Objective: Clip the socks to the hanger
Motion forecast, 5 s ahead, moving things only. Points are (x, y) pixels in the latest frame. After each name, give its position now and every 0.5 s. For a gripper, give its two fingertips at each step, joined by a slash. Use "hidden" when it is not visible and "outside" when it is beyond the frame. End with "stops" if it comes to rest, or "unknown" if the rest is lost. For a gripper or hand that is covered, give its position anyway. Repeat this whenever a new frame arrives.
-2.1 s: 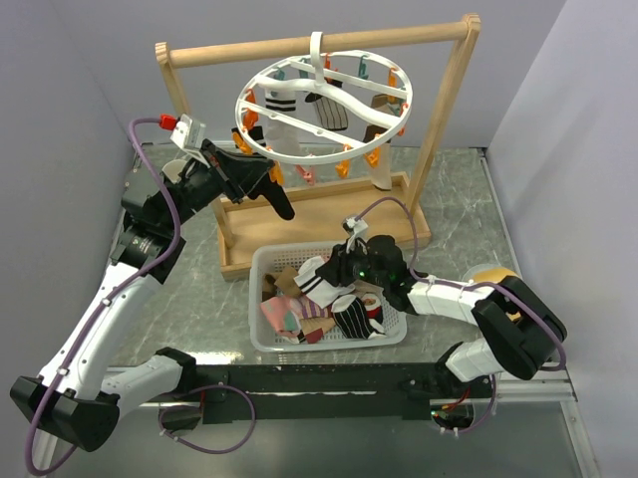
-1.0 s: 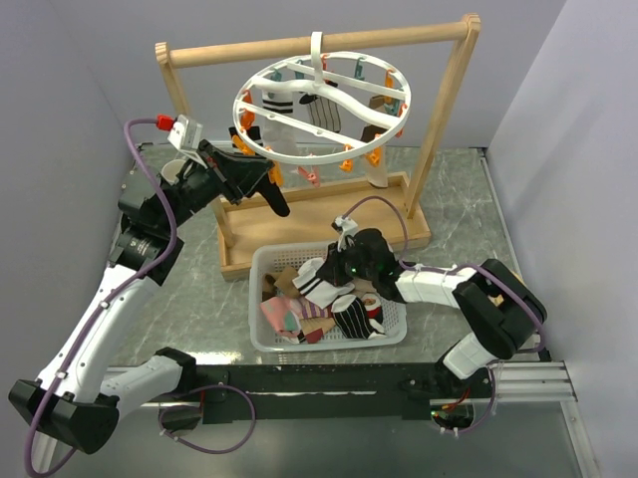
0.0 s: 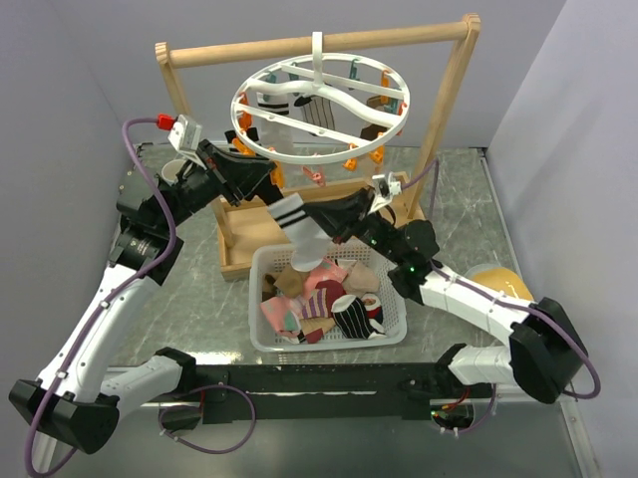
white sock with black stripes: (302, 231) (299, 232) (296, 234) (298, 232) (301, 229) (300, 222) (296, 229) (287, 237) (288, 236) (289, 235) (286, 225)
robot's right gripper: (304, 204)/(304, 204) (290, 188)/(290, 188) (292, 198)/(292, 198) (288, 204)/(288, 204) (298, 196)/(298, 196) (296, 185)/(296, 185) (298, 192)/(298, 192) (280, 225)/(280, 225) (281, 200)/(281, 200) (284, 191)/(284, 191) (284, 191)/(284, 191)

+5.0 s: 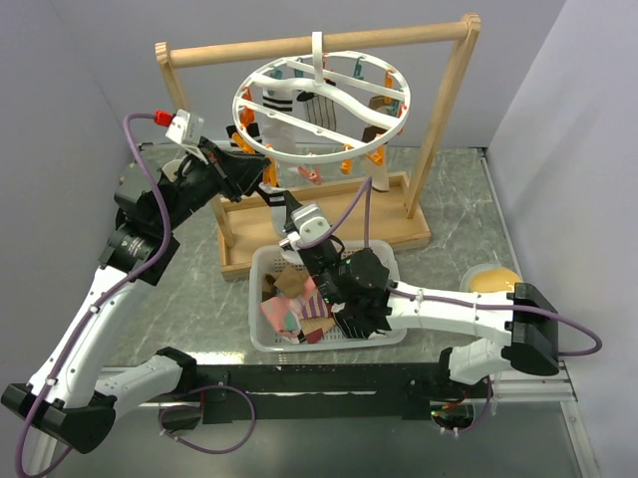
white sock with black stripes: (286, 225) (294, 231) (306, 223) (313, 231) (315, 271) (316, 299) stops
robot's left gripper: (267, 158)/(267, 158) (269, 160)/(270, 161) (279, 171)/(279, 171) (280, 170)/(283, 175) (287, 173)/(294, 184) (286, 168)/(289, 172) (282, 162)/(283, 162) (279, 157)/(280, 157) (273, 162)/(274, 162) (276, 168)/(279, 171) (277, 164)/(277, 165)
robot's right gripper: (284, 191)/(284, 191) (299, 194)/(299, 194) (304, 191)/(304, 191) (314, 201)/(314, 201) (314, 217)/(322, 207) (298, 180)/(310, 168) (289, 181)/(308, 161) (293, 174)/(302, 164) (290, 170)/(296, 164) (276, 167)/(283, 162) (276, 173)/(282, 168)

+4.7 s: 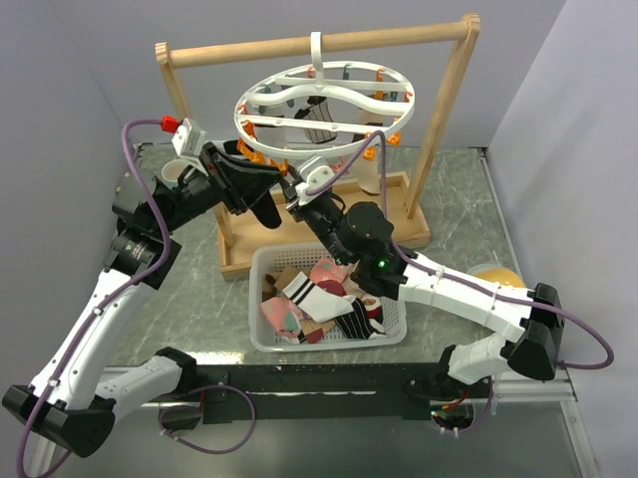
robot's left gripper: (277, 168)/(280, 172) (276, 163)/(276, 163) (272, 156)/(283, 165) (263, 155)/(274, 163) (253, 166)/(266, 175) (259, 158)/(268, 163) (263, 158)/(267, 160) (263, 157)/(267, 159) (264, 156)/(269, 158) (267, 159)/(271, 161) (258, 155)/(274, 165)
robot's right gripper: (276, 171)/(283, 166) (275, 173)/(282, 168) (273, 174)/(280, 169) (272, 175)/(279, 170) (272, 174)/(278, 169) (272, 175)/(278, 170) (272, 180)/(284, 171) (278, 178)/(291, 164) (268, 179)/(279, 166) (269, 170)/(269, 169) (271, 169)/(271, 169)

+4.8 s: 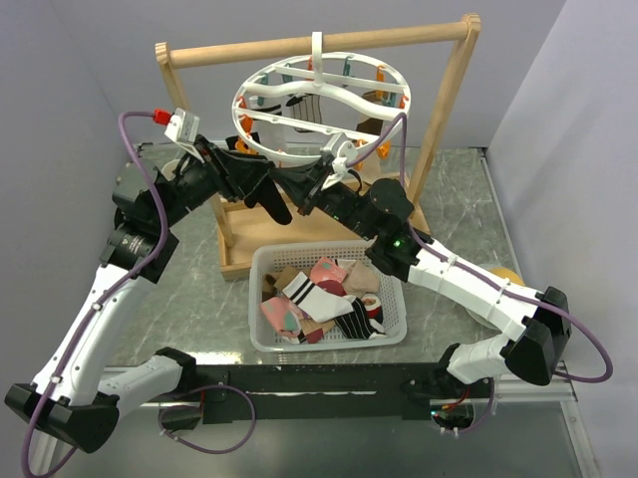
robot's right gripper: (270, 170)/(270, 170) (272, 168)/(272, 168) (268, 172)/(268, 172) (262, 170)/(262, 170) (258, 181)/(262, 177) (272, 182)/(282, 172) (270, 176)/(279, 166) (273, 169)/(273, 169) (271, 168)/(271, 168) (271, 168)/(272, 167) (272, 163)/(274, 162)

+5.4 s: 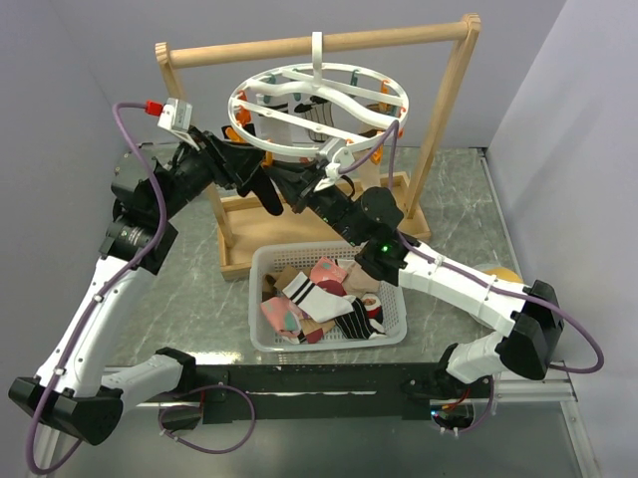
robot's left gripper: (257, 146)/(269, 150) (245, 147)/(266, 153) (250, 160)/(269, 171) (257, 150)/(275, 161) (261, 147)/(270, 153) (260, 148)/(267, 152) (260, 154)/(266, 157) (257, 153)/(263, 155) (248, 151)/(255, 154) (252, 163)/(259, 166) (249, 165)/(255, 167)
robot's right gripper: (266, 166)/(268, 164) (264, 167)/(266, 166) (264, 169)/(266, 167) (263, 170)/(265, 168) (262, 168)/(263, 167) (261, 168)/(262, 167) (265, 184)/(273, 176) (262, 185)/(277, 169) (298, 248)/(310, 235) (303, 278)/(316, 267) (299, 281)/(305, 274)

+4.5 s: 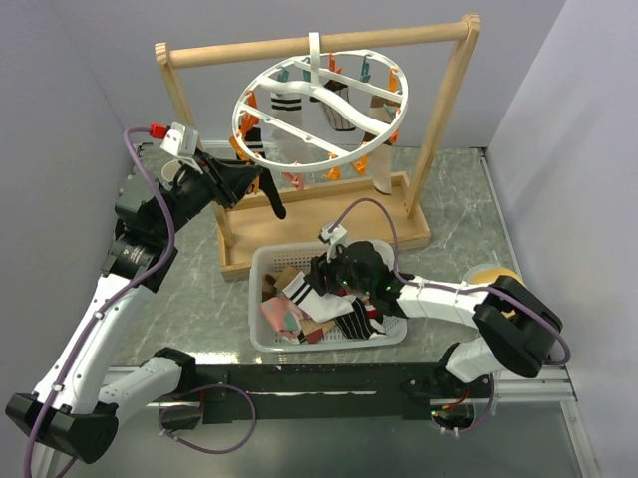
robot's right gripper: (304, 277)/(317, 267) (299, 281)/(305, 275) (301, 280)/(308, 272) (304, 277)/(310, 271) (304, 273)/(304, 273) (293, 273)/(293, 273) (280, 238)/(280, 238) (297, 270)/(307, 260) (308, 284)/(316, 278) (307, 281)/(307, 281) (308, 289)/(312, 285)

